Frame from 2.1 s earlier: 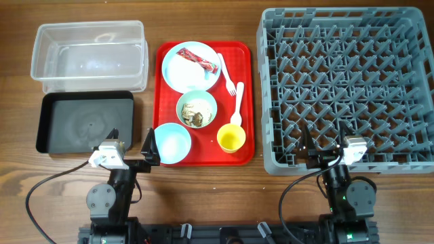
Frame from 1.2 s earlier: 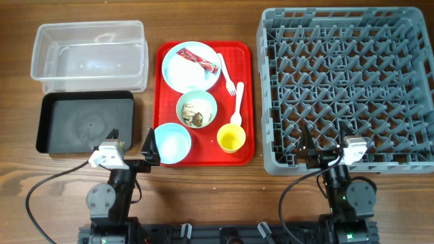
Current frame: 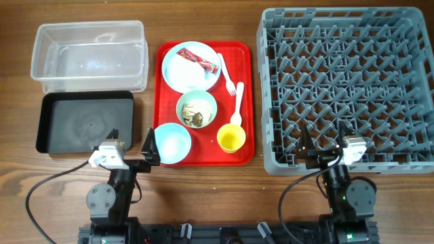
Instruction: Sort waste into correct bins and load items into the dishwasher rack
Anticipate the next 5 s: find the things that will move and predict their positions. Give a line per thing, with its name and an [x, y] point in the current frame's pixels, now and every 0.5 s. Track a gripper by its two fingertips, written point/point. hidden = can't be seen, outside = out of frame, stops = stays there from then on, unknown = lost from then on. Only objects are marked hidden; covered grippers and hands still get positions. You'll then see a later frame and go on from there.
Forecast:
red snack wrapper: [198, 60] [198, 60] [198, 60] [198, 60] [198, 61] [198, 62] [194, 65] [183, 58] [120, 47] [91, 55] [91, 69]
crumpled white napkin: [186, 70] [186, 70] [186, 70] [186, 70] [187, 71] [189, 73] [188, 75] [180, 66] [117, 59] [88, 65] [89, 73]
robot's left gripper: [118, 129]/[151, 130] [118, 126]/[153, 128] [120, 88]/[157, 92] [158, 43]/[192, 44] [180, 57]/[208, 51] [181, 64]/[210, 57] [190, 68]/[194, 67] [187, 67]/[187, 67] [100, 31]/[100, 31] [72, 66]/[98, 46] [80, 46]/[112, 30]
robot's right gripper: [304, 125]/[339, 123] [302, 123]/[338, 116] [298, 90]/[336, 80] [285, 81]/[319, 73] [279, 87]/[310, 80] [279, 89]/[310, 82] [278, 92]/[308, 86] [277, 93]/[307, 87] [278, 88]/[307, 83] stops

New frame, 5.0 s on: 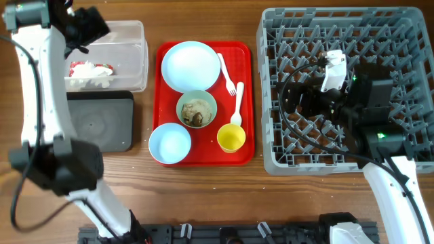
green bowl: [197, 109] [197, 109] [197, 109] [187, 110] [163, 112] [140, 115] [117, 115] [97, 112] [89, 106] [84, 99] [99, 93]
rice and food scraps: [197, 113] [197, 113] [197, 113] [187, 113] [163, 114] [140, 116] [117, 119] [97, 127] [92, 130] stops
robot's left gripper: [76, 47]/[108, 30] [169, 69]/[201, 66] [207, 101]/[231, 100] [218, 111]/[223, 111] [213, 108]/[213, 108] [161, 89]/[161, 89] [124, 103]/[124, 103] [95, 104]/[95, 104] [78, 93]/[77, 93] [70, 90]/[70, 90] [76, 90]/[76, 90]
robot's right gripper: [278, 85]/[308, 80] [279, 90]/[308, 87] [304, 92]/[335, 93] [301, 96]/[331, 98] stops

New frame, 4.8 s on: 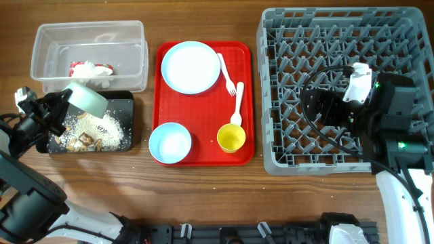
green bowl: [85, 100] [119, 82] [199, 102] [196, 112] stops
yellow cup: [231, 138] [231, 138] [231, 138] [231, 138] [231, 138] [231, 138] [237, 134] [227, 93] [228, 82] [233, 85] [232, 85]
robot's left gripper: [71, 91]/[71, 91] [117, 71]/[117, 71] [218, 99]/[218, 99] [207, 114]/[221, 116] [204, 107]/[226, 110] [215, 128]/[233, 133] [228, 133]/[228, 133] [215, 97]/[216, 97] [219, 88]/[219, 88] [225, 91]/[225, 91] [225, 91]/[225, 89]
robot's right gripper: [301, 94]/[331, 96] [302, 92]/[331, 95] [302, 92]/[331, 95] [301, 94]/[331, 97] [301, 94]/[331, 97] [301, 94]/[331, 97] [300, 95]/[329, 97] [277, 89]/[295, 81] [242, 95]/[247, 79] [232, 94]/[234, 78] [230, 94]/[232, 81]

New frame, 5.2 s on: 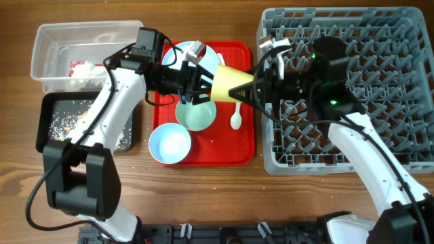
green bowl: [196, 112] [196, 112] [196, 112] [196, 112] [196, 112] [196, 112] [197, 113] [203, 108] [229, 66] hidden hidden
yellow cup: [232, 85] [264, 107] [297, 129] [293, 136] stops
robot's left gripper: [225, 93]/[226, 87] [207, 89]/[216, 84] [177, 96]/[193, 92] [170, 97]/[186, 94] [169, 97]/[186, 94] [139, 85]/[160, 77] [125, 89]/[148, 78] [124, 90]/[150, 78] stops
robot's right gripper: [232, 91]/[234, 80] [267, 91]/[278, 95] [292, 126]/[313, 133] [282, 138]/[304, 142] [278, 117]/[306, 122] [234, 82]/[253, 83] [213, 115]/[226, 115] [218, 115]/[219, 115] [273, 51]/[273, 51] [315, 0]/[315, 0] [311, 22]/[311, 22]

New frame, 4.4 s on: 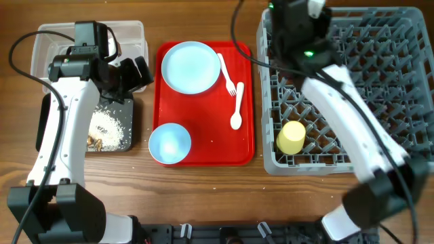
green bowl: hidden hidden hidden [280, 43] [283, 52] [283, 52] [283, 52] [283, 52] hidden [283, 52] [283, 52]
light blue plate: [191, 67] [191, 67] [191, 67] [191, 67] [191, 67] [191, 67] [189, 69] [187, 67] [238, 21] [327, 8] hidden
robot's right gripper: [316, 3]/[316, 3] [310, 20]/[311, 20] [300, 40]/[301, 40] [273, 51]/[290, 39] [237, 44]/[258, 38] [202, 73]/[219, 76] [205, 84]/[215, 88] [209, 87]/[209, 87] [275, 11]/[276, 11] [375, 14]/[375, 14] [352, 34]/[352, 34]

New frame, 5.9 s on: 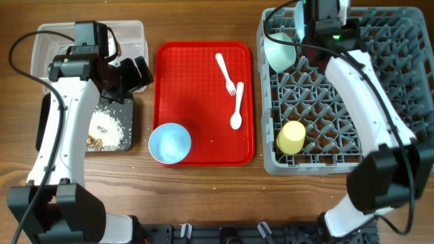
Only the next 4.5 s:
light blue plate: [306, 21] [312, 13] [313, 19] [307, 20] [294, 28] [292, 31] stops
robot's right gripper: [350, 29]/[351, 29] [360, 24]/[360, 24] [357, 32]/[357, 32] [348, 37]/[348, 37] [323, 48]/[327, 48] [318, 49]/[324, 50] [297, 41]/[319, 39] [292, 40]/[315, 33] [278, 33]/[297, 30] [190, 116]/[203, 116]

